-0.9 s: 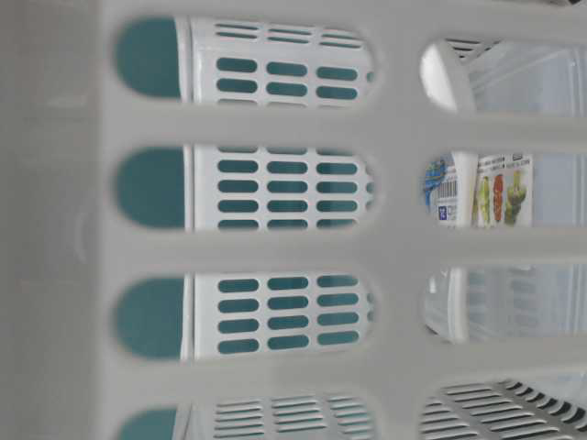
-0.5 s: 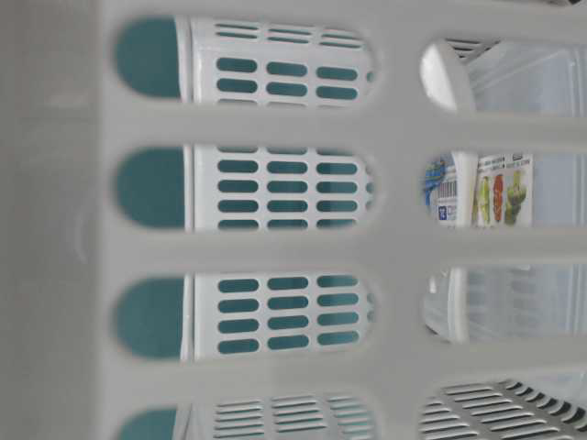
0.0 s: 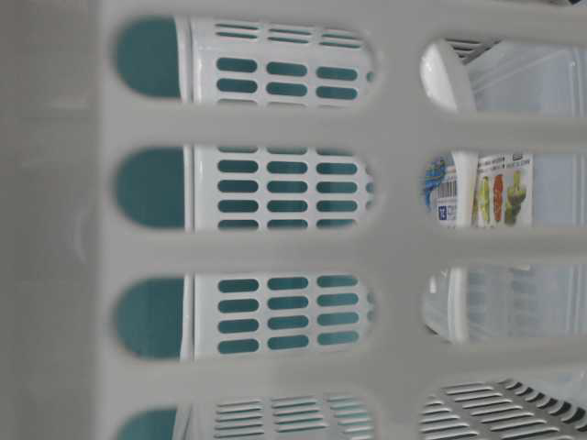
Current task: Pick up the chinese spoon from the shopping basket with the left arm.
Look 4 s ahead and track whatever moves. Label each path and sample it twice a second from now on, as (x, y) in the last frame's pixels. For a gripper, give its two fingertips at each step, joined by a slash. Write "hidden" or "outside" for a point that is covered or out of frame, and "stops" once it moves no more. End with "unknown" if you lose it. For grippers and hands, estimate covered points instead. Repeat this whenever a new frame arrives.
white chinese spoon: (455, 170) (455, 170) (456, 169) (458, 169) (443, 173) (150, 174) hidden hidden hidden
black robot gripper: outside (306, 263)/(297, 265) (472, 201)/(455, 218) (513, 205)/(499, 217) (471, 203)/(462, 212) (184, 168)/(173, 176) (122, 190)/(116, 196) stops

